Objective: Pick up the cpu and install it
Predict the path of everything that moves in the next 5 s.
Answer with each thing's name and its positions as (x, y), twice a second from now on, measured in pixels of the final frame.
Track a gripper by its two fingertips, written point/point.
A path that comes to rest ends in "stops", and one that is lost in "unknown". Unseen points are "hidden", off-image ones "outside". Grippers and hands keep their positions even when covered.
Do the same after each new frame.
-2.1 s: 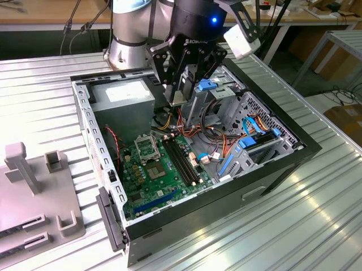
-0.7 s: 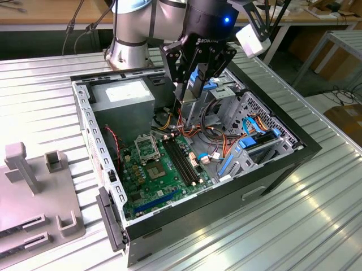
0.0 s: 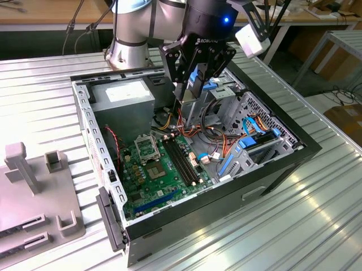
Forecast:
square silver CPU chip: (187, 97) (184, 98) (182, 99) (180, 99) (180, 99) (179, 101) (176, 104) (172, 108) (169, 112) (166, 116) (162, 120)
gripper: (194, 95)/(180, 97) (191, 96)/(177, 98) (188, 97)/(173, 99) (187, 97)/(172, 100) (187, 97)/(172, 100) (187, 97)/(172, 100) (187, 99)/(172, 102) (182, 105)/(167, 107) (176, 109)/(162, 112) (174, 114)/(159, 117) (169, 119)/(154, 122)

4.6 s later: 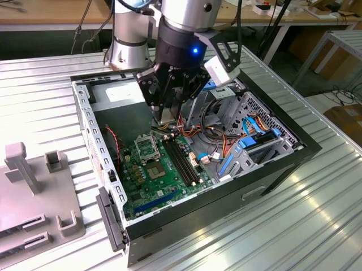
square silver CPU chip: (165, 117) (162, 121) (159, 125) (157, 129) (157, 133) (157, 136) (156, 139) (156, 143) (156, 145) (156, 147) (156, 149)
gripper: (173, 115)/(158, 118) (168, 120)/(153, 123) (165, 124)/(150, 127) (164, 128)/(150, 131) (163, 131)/(149, 134) (163, 135)/(149, 138) (163, 139)/(149, 143) (163, 142)/(149, 145) (163, 142)/(149, 146) (162, 146)/(149, 150) (163, 149)/(150, 152)

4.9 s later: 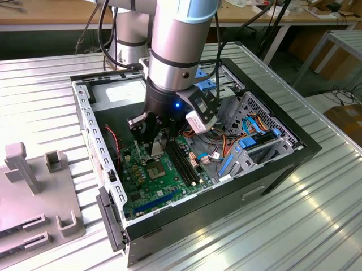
square silver CPU chip: (156, 149) (156, 151) (156, 153) (156, 156) (156, 158) (156, 160) (156, 162) (156, 164) (156, 165) stops
gripper: (163, 148)/(149, 152) (163, 152)/(150, 155) (163, 152)/(150, 156) (163, 153)/(150, 156) (163, 156)/(150, 160) (163, 158)/(150, 162) (163, 160)/(150, 164) (163, 163)/(150, 166) (162, 164)/(150, 168) stops

